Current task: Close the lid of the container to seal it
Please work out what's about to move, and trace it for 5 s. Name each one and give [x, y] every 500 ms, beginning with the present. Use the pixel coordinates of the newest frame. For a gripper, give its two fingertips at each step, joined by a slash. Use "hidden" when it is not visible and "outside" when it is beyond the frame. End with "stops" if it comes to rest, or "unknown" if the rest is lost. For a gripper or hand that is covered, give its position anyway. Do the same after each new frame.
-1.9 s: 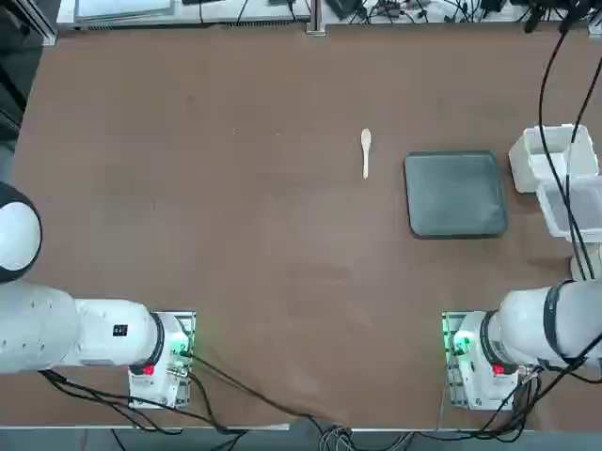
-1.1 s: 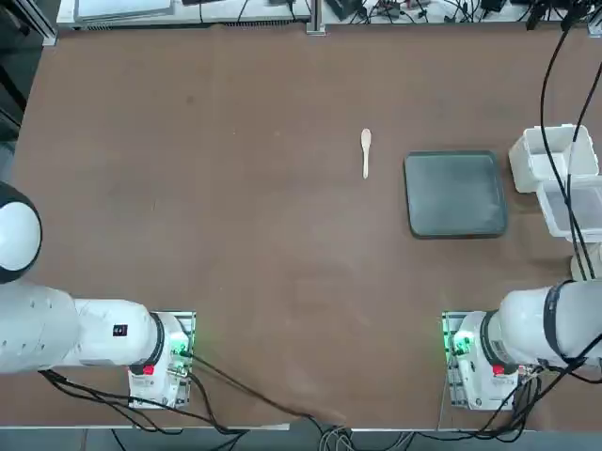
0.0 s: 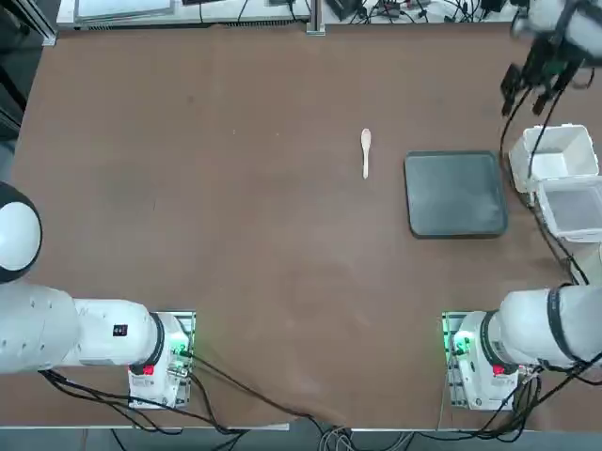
right gripper: [505, 115]/[537, 114] [495, 163]/[525, 165] [497, 192]/[524, 192] [502, 210]/[524, 210] [511, 218]/[527, 219] [520, 226]/[530, 227] [519, 228]/[528, 229] [518, 230]/[527, 231] [521, 232]/[529, 233] [528, 233]/[535, 233] [534, 233]/[541, 233]

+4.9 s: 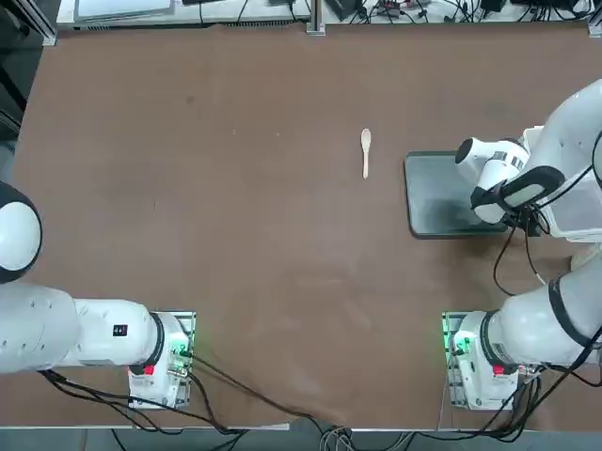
translucent white container lid: [575, 209] [576, 207] [577, 205] [578, 204] [578, 191] [578, 179] [577, 167] [575, 161] [573, 156] [570, 150] [569, 147]
right gripper: [533, 234]/[540, 234] [538, 231]/[544, 231] [542, 228]/[548, 228] [546, 225]/[552, 225] [550, 215]/[555, 213] [553, 204]/[558, 202] [555, 194]/[561, 192] [556, 190]/[563, 188] [553, 184]/[560, 181] [550, 164]/[558, 161] [567, 131]/[576, 129]

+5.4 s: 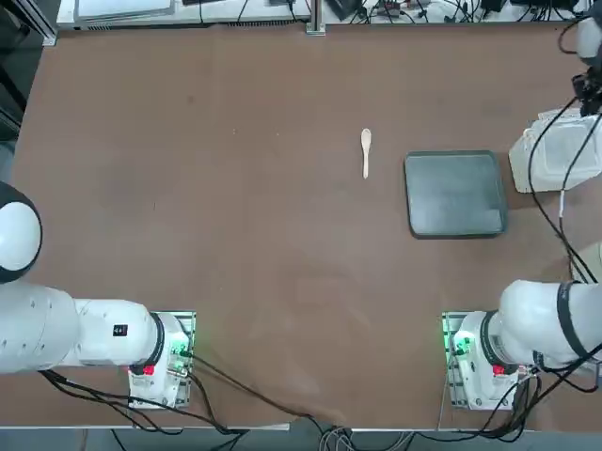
right gripper: [583, 116]/[592, 114] [580, 114]/[589, 113] [571, 123]/[579, 121] [564, 129]/[572, 127] [562, 131]/[570, 128] [562, 131]/[570, 129] [561, 130]/[570, 128] [558, 129]/[570, 128] [556, 128]/[572, 126] [558, 121]/[581, 118] [561, 112]/[591, 108]

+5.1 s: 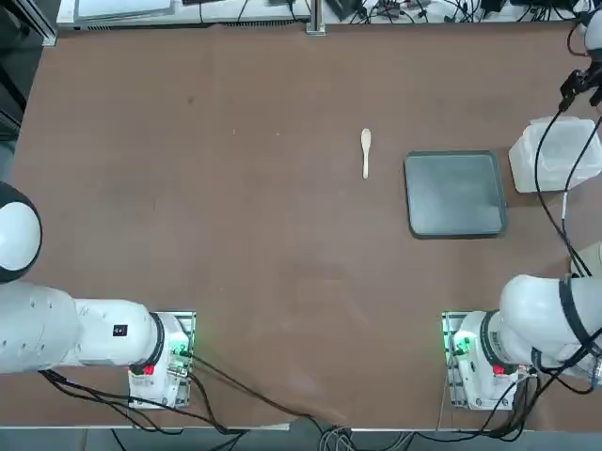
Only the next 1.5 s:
right gripper: [562, 110]/[594, 105] [563, 80]/[595, 78] [564, 42]/[599, 42] [558, 29]/[594, 28]

